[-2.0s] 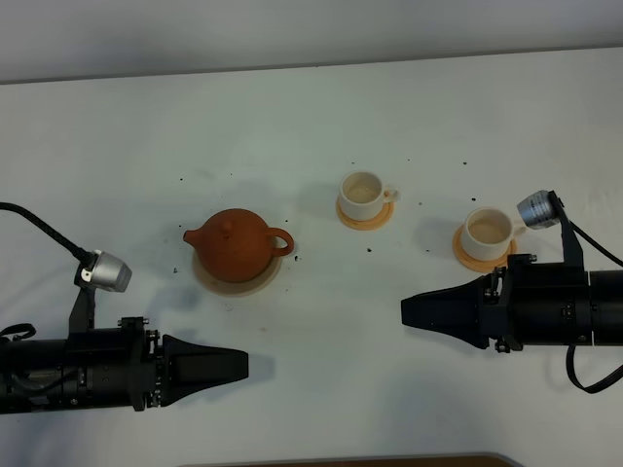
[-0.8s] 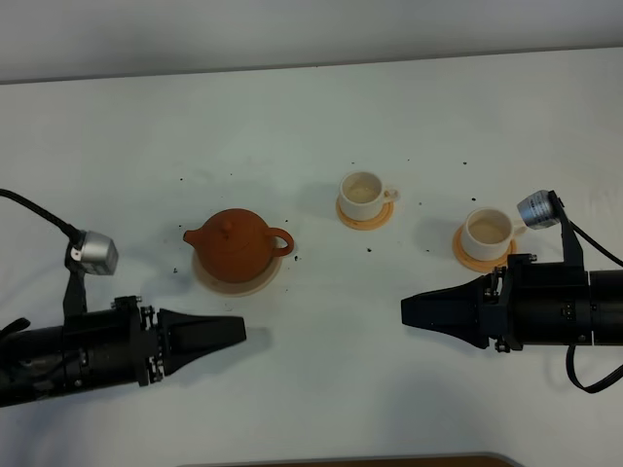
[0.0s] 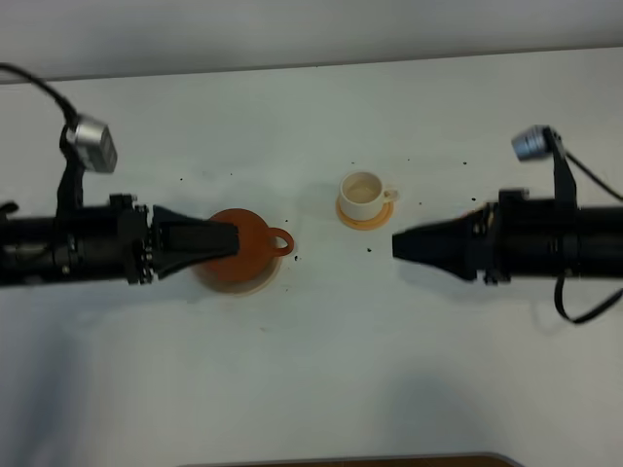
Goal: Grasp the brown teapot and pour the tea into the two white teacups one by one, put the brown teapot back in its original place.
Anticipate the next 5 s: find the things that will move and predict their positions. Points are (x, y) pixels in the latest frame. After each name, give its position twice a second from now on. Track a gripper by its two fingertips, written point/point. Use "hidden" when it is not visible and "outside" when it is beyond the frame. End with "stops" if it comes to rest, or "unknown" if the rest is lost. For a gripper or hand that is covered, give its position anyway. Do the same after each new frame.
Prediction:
left gripper: (238, 236)/(238, 242) (199, 194)/(199, 199) (173, 193)/(173, 198) (164, 192)/(164, 198) (162, 189)/(162, 195) (173, 186)/(173, 192) (227, 196)/(227, 201) (246, 197)/(244, 204) (249, 197)/(247, 204) (250, 197)/(248, 204) (259, 173)/(257, 180)
right gripper: (392, 243)/(392, 249) (437, 194)/(439, 200) (575, 194)/(578, 201) (618, 244)/(621, 253) outside outside outside outside outside outside outside

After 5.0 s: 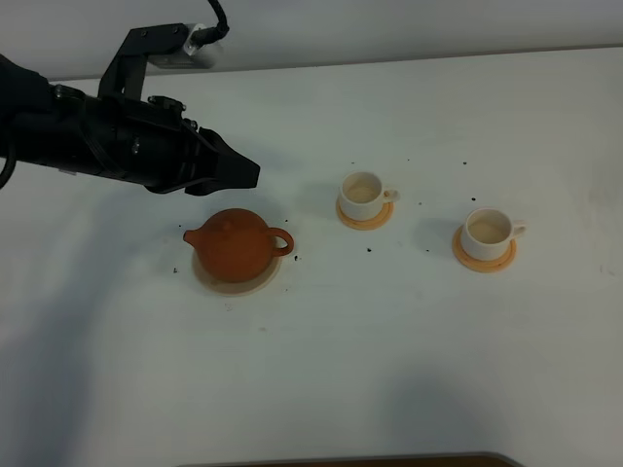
left gripper: (259, 173)/(257, 180) (348, 186)/(345, 195) (323, 201)/(314, 215) (278, 212)/(289, 231) (263, 217)/(297, 234) (270, 214)/(302, 231) (278, 225)/(309, 242) (282, 231)/(313, 249) (270, 249)/(299, 269) (253, 259)/(280, 280) (248, 263)/(275, 286)

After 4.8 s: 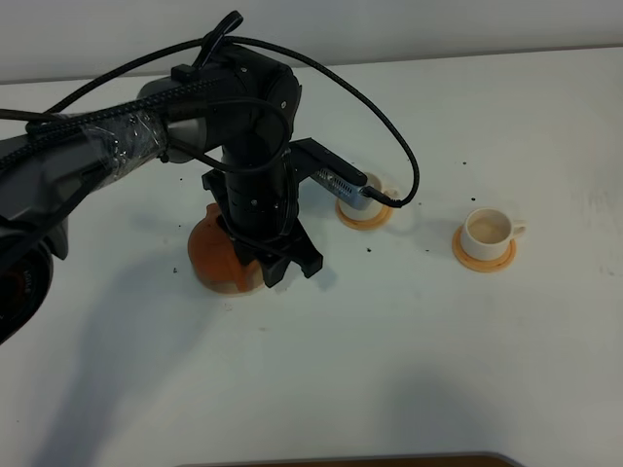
left gripper: (244, 264)/(271, 286) (253, 263)/(279, 286) (261, 271)/(288, 293) (263, 284)/(290, 302) (259, 282)/(283, 300) (255, 284)/(279, 301) (248, 287)/(271, 304) (241, 291)/(264, 306) (241, 293)/(265, 309) (253, 299)/(281, 315) (227, 300)/(256, 317)

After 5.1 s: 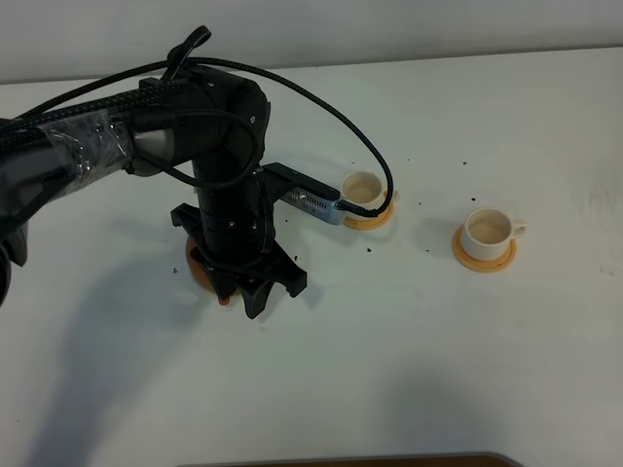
left gripper: (223, 300)/(252, 317) (231, 296)/(260, 314) (213, 293)/(242, 313) (214, 281)/(245, 298) (203, 273)/(236, 287) (186, 280)/(219, 292) (179, 292)/(212, 303) (181, 295)/(214, 304) (183, 294)/(216, 302) (187, 292)/(217, 299) (194, 289)/(215, 295)

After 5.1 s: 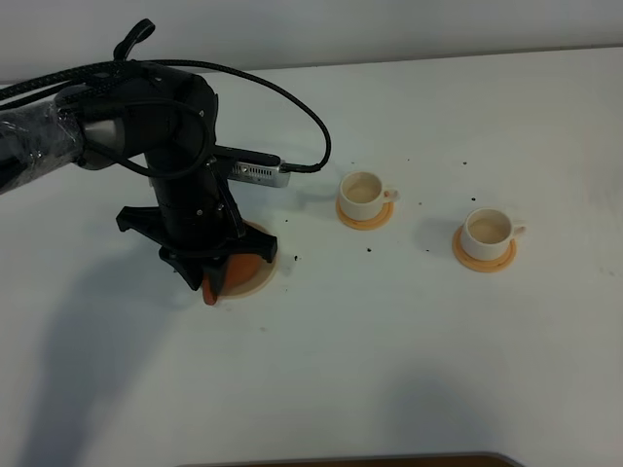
brown clay teapot: (224, 252) (224, 251) (225, 248) (221, 243) (220, 226) (256, 194) (321, 174) (386, 161) (412, 168) (423, 171) (422, 167)
left gripper: (195, 289)/(215, 294) (198, 289)/(211, 293) (194, 280)/(207, 284) (187, 274)/(199, 278) (184, 256)/(196, 261) (212, 221)/(220, 227) (277, 192)/(281, 200) (341, 170)/(343, 179) (367, 170)/(368, 179) (379, 168)/(379, 177) (379, 162)/(378, 171)

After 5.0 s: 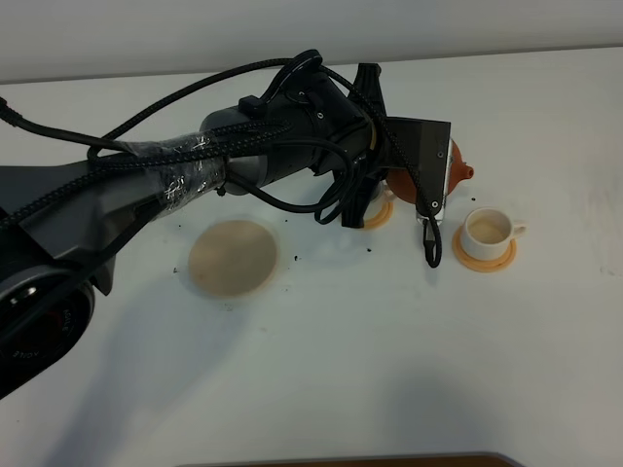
brown clay teapot: (422, 167) (442, 156) (441, 169) (444, 172) (446, 172) (453, 162) (462, 158) (469, 160) (473, 160) stops
left gripper: (379, 162)/(378, 171) (402, 140)/(399, 148) (407, 144)/(402, 151) (414, 143)/(408, 149) (420, 140)/(414, 145) (432, 128)/(425, 132) (443, 122)/(436, 126) (454, 123)/(447, 126) (459, 122)/(451, 126) stops

